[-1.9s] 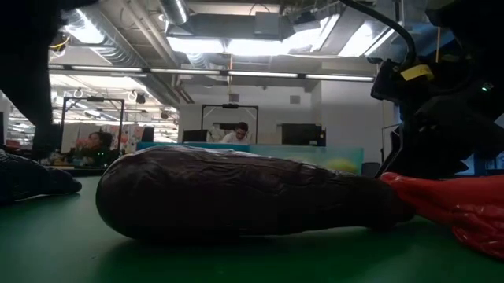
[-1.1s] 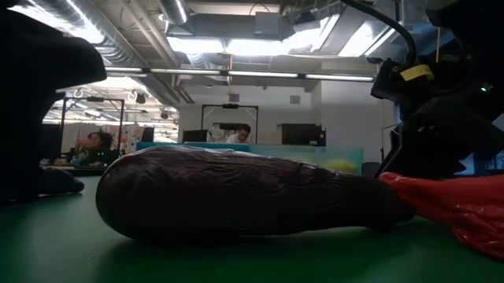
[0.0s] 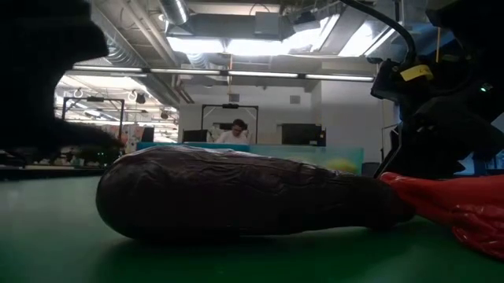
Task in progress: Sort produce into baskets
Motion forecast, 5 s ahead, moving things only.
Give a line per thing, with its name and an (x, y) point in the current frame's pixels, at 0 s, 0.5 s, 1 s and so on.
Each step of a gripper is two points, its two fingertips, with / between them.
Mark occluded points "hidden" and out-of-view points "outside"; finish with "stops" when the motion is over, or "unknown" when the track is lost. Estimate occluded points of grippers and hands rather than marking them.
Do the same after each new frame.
dark purple eggplant: (49, 137) (121, 77) (191, 72) (209, 96) (194, 121) (196, 140) (193, 145) (193, 145) (193, 145) (193, 145) hidden
robot's left gripper: (26, 149)/(47, 153) (135, 84)/(142, 90) (197, 74)/(198, 80) (216, 103)/(214, 105) (200, 126)/(198, 128) (202, 149)/(201, 150) (200, 156)/(199, 156) stops

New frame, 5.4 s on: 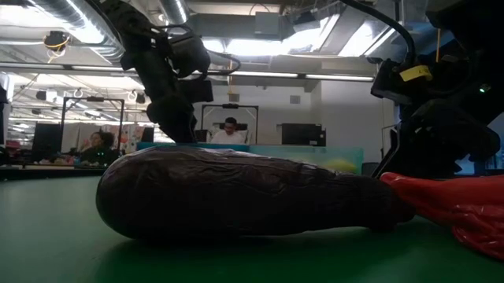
dark purple eggplant: (240, 195) (240, 195) (240, 195) (240, 195) (241, 195) (241, 196) (242, 197) (248, 198) (253, 177) (242, 123) (200, 91)
robot's left gripper: (199, 157)/(196, 157) (208, 140)/(206, 137) (225, 61)/(216, 25) outside outside (309, 125)/(336, 90) (315, 174)/(351, 147) (306, 215)/(339, 195) (314, 237)/(333, 224) (274, 148)/(278, 124) (216, 106)/(211, 99)

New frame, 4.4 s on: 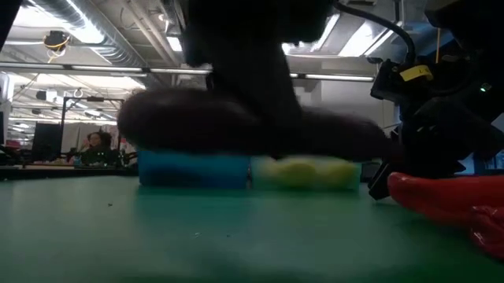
dark purple eggplant: (248, 127) (204, 92) (193, 114) (193, 140) (195, 147) hidden hidden hidden hidden hidden hidden
robot's left gripper: (282, 161)/(289, 138) (218, 108)/(214, 100) (207, 118)/(204, 117) (205, 154)/(204, 155) (212, 159)/(210, 160) (212, 160)/(208, 159) (211, 139)/(208, 138) (248, 45)/(240, 23) (327, 6)/outside (379, 75)/(358, 60) (416, 97)/(393, 90)
robot's right gripper: (372, 181)/(373, 178) (371, 180)/(372, 177) (371, 180)/(372, 177) (373, 182)/(374, 178) (368, 178)/(371, 174) (368, 178)/(371, 174) (364, 174)/(368, 172) (365, 167)/(363, 171) (350, 119)/(346, 126) (351, 23)/(350, 42) (354, 15)/(351, 34)

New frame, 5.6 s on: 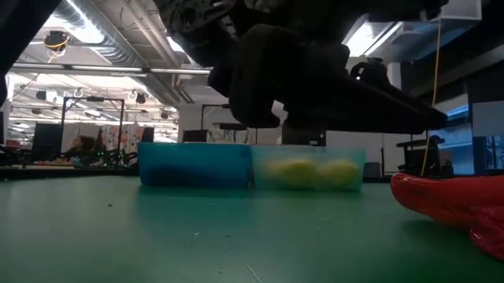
long red pepper: (460, 199) (460, 199) (460, 199) (461, 199) (462, 199) (463, 180) (462, 134) (461, 88) (397, 99) (311, 121) (276, 126)
robot's left gripper: (445, 119)/(424, 121) (437, 121)/(417, 123) (469, 153)/(444, 159) (467, 172)/(438, 178) (462, 214)/(437, 219) (458, 214)/(439, 216) (440, 207)/(433, 205) (440, 134)/(437, 124) (351, 116)/(356, 112) (297, 126)/(305, 124) (274, 125)/(282, 123)
robot's right gripper: outside/(370, 8) outside/(400, 10) outside/(408, 16) outside/(407, 16) outside/(407, 16) outside/(407, 17) (415, 1)/(409, 23) stops

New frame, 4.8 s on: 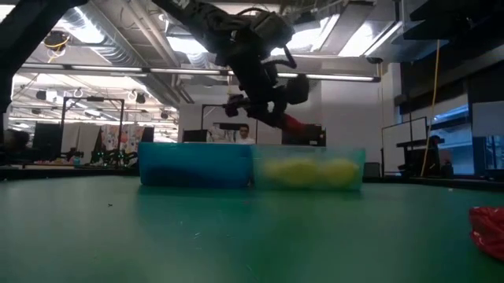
long red pepper: (283, 123) (265, 132) (267, 136) (280, 134) (278, 140) (278, 145) hidden hidden hidden hidden hidden
robot's left gripper: (278, 125)/(286, 124) (261, 134)/(269, 132) (263, 140)/(271, 137) (275, 137)/(283, 133) (273, 142)/(281, 139) (269, 147)/(282, 143) (281, 131)/(299, 124) (345, 97)/(353, 73) outside outside outside

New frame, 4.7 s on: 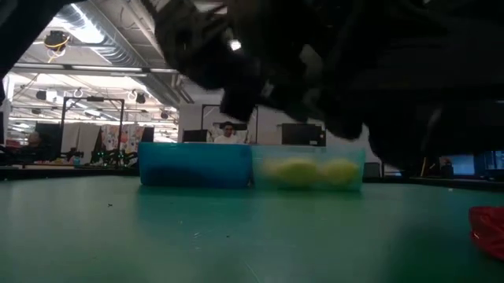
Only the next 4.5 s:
wrinkled red pepper: (491, 231) (491, 231) (491, 231) (492, 232) (495, 235) (498, 238) stops
robot's left gripper: outside outside outside outside outside (439, 63)/(468, 50) (411, 2)/outside (418, 89)/(481, 46) (427, 78)/(483, 40) (456, 51)/outside
robot's right gripper: (418, 4)/(411, 28) (418, 7)/(411, 30) (418, 7)/(411, 29) (418, 7)/(411, 29) (418, 7)/(411, 29) (419, 6)/(412, 30) (419, 4)/(412, 30) (416, 11)/(412, 34) (417, 11)/(413, 35) (420, 12)/(415, 37)

